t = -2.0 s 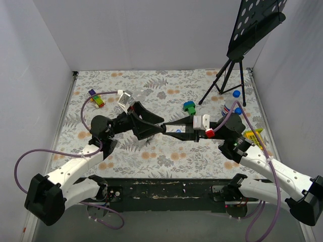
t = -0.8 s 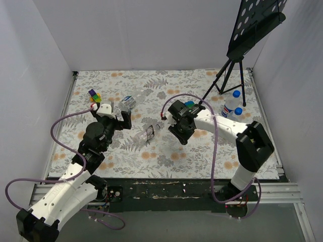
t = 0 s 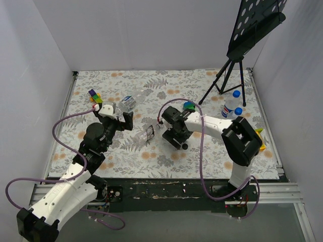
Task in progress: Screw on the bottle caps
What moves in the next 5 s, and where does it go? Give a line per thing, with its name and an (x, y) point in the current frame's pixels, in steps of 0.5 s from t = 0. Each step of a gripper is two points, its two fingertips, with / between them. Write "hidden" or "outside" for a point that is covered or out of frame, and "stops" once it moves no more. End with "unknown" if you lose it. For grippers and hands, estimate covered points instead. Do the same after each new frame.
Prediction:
clear plastic bottle with dark label: (148, 134) (148, 134) (148, 134) (148, 134) (149, 125) (140, 117) (131, 115) (128, 112) (130, 113) (132, 115) (139, 120)
robot's left gripper: (112, 108)/(132, 111) (129, 111)/(146, 118) (140, 123)/(153, 133) (142, 131)/(150, 138) (144, 130)/(151, 136) (135, 117)/(144, 125) (123, 113)/(134, 119) (124, 112)/(134, 118) (125, 113)/(135, 119) (127, 114)/(137, 120) (134, 116)/(143, 123)
robot's right gripper: (178, 148)/(187, 138) (179, 132)/(191, 122) (179, 136)/(189, 126) (179, 135)/(189, 126) (183, 135)/(193, 127) (184, 140)/(194, 133) (183, 144)/(190, 139) (182, 146)/(188, 141) (182, 148)/(188, 143) stops

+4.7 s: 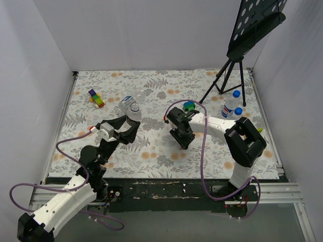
clear plastic bottle with dark label: (134, 115) (143, 124) (151, 131) (153, 134) (155, 136) (155, 139) (157, 141) (157, 144) (156, 142) (153, 138) (151, 133)
black bottle cap: (185, 147) hidden hidden (168, 126) (165, 130) (165, 132) (166, 135) (166, 138) (164, 136) (160, 131) (157, 125)
robot's left gripper: (129, 115)/(139, 121) (139, 119)/(147, 128) (147, 126)/(153, 136) (151, 129)/(156, 140) (152, 131)/(157, 142) (154, 133)/(157, 144) (155, 137)/(158, 147) (155, 142)/(158, 152) (153, 139)/(156, 149) (150, 134)/(155, 143) (148, 129)/(154, 137)
robot's right gripper: (183, 147)/(187, 144) (176, 134)/(180, 130) (171, 122)/(173, 117) (168, 128)/(169, 123) (166, 132)/(166, 126) (165, 134)/(165, 128) (167, 137)/(167, 131) (168, 141)/(167, 136) (164, 138)/(164, 132) (160, 132)/(163, 128) (156, 125)/(162, 121)

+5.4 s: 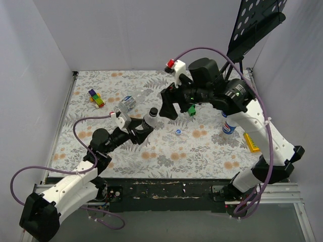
clear plastic bottle with dark label: (149, 122) (157, 133) (157, 135) (157, 135) (157, 136) (157, 136) (157, 136) (156, 137) (156, 134) (156, 130) (155, 127)
black bottle cap: (153, 111) (161, 123) (161, 126) (161, 126) (161, 126) (161, 127) (161, 127) (161, 128) (161, 124) (160, 121) (160, 117)
robot's left gripper: (146, 121)/(153, 128) (156, 130)/(158, 139) (156, 132)/(158, 142) (156, 132)/(158, 142) (156, 132)/(158, 142) (156, 132)/(158, 142) (156, 132)/(157, 142) (156, 132)/(157, 142) (152, 128)/(155, 137) (143, 122)/(149, 129) (153, 124)/(157, 132)
robot's right gripper: (159, 113)/(171, 101) (164, 124)/(164, 109) (162, 126)/(160, 116) (163, 127)/(161, 119) (162, 127)/(161, 121) (162, 128)/(161, 121) (163, 130)/(161, 122) (161, 130)/(160, 124) (156, 126)/(156, 120) (146, 117)/(151, 114) (166, 118)/(171, 104)

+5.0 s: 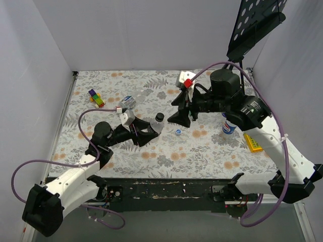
clear plastic bottle with dark label: (155, 127) (158, 137) (159, 140) (157, 134) (157, 134) (157, 139) (157, 139) (157, 136) (156, 125) (156, 119) (159, 125)
black bottle cap: (159, 117) (163, 128) (162, 131) (159, 125) (159, 125) (161, 130) (161, 130) (160, 128) hidden hidden (164, 115)
robot's left gripper: (154, 125)/(158, 134) (159, 137)/(159, 147) (159, 138)/(159, 148) (155, 131)/(158, 140) (156, 131)/(158, 141) (158, 136)/(158, 146) (158, 137)/(158, 147) (156, 130)/(158, 140) (153, 116)/(161, 123) (151, 113)/(161, 119) (158, 131)/(162, 140)
robot's right gripper: (167, 120)/(171, 105) (168, 135)/(165, 121) (165, 133)/(164, 128) (162, 137)/(162, 136) (169, 135)/(169, 118) (162, 133)/(159, 120) (161, 134)/(159, 126) (158, 127)/(158, 121) (160, 114)/(164, 111) (160, 107)/(168, 103) (171, 126)/(174, 111)

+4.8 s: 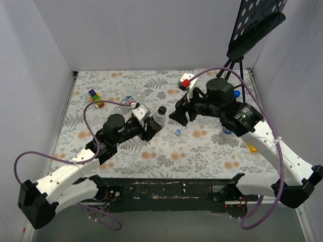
clear plastic bottle with dark label: (157, 120) (162, 134) (164, 143) (162, 141) (159, 128) (159, 123) (161, 128) (162, 135) (163, 137) (162, 135) (165, 129)
black bottle cap: (162, 110) (168, 126) (171, 136) (170, 134) (167, 120) (164, 112) (166, 117) (170, 124) (170, 127) (170, 124) (170, 118)
robot's left gripper: (154, 120)/(161, 128) (162, 138)/(163, 148) (163, 142)/(162, 152) (163, 140)/(162, 150) (153, 121)/(160, 130) (150, 119)/(159, 125) (149, 124)/(156, 132) (162, 134)/(163, 144) (163, 136)/(164, 145) (159, 129)/(162, 138) (158, 125)/(166, 132)
robot's right gripper: (169, 116)/(176, 104) (174, 139)/(172, 124) (173, 139)/(170, 129) (171, 135)/(171, 134) (165, 116)/(167, 113) (163, 113)/(166, 111) (169, 109)/(175, 99) (172, 131)/(169, 119) (171, 131)/(169, 124) (169, 125)/(168, 119) (168, 118)/(171, 115)

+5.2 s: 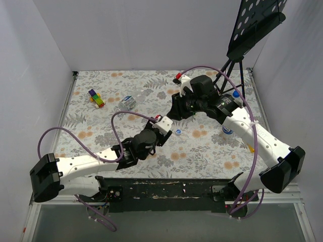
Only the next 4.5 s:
clear plastic bottle with dark label: (166, 126) (163, 126) (165, 131) (168, 135) (168, 135) (168, 133) (167, 126) (173, 124) (200, 120) (212, 120)
black bottle cap: (171, 115) (169, 115) (170, 118) (173, 122) (173, 122) (173, 120) (171, 115) hidden hidden hidden
robot's left gripper: (158, 123)/(167, 129) (157, 120)/(165, 126) (165, 130)/(168, 138) (169, 132)/(171, 141) (169, 131)/(171, 141) (169, 128)/(171, 137) (167, 122)/(174, 130) (164, 120)/(174, 127) (148, 106)/(165, 114) (121, 109)/(138, 110)
robot's right gripper: (168, 116)/(172, 114) (169, 112)/(175, 104) (172, 119)/(173, 110) (172, 122)/(172, 116) (173, 123)/(172, 117) (172, 119)/(172, 116) (167, 115)/(169, 111) (168, 113)/(172, 110) (200, 111)/(204, 110) (214, 111)/(218, 110)

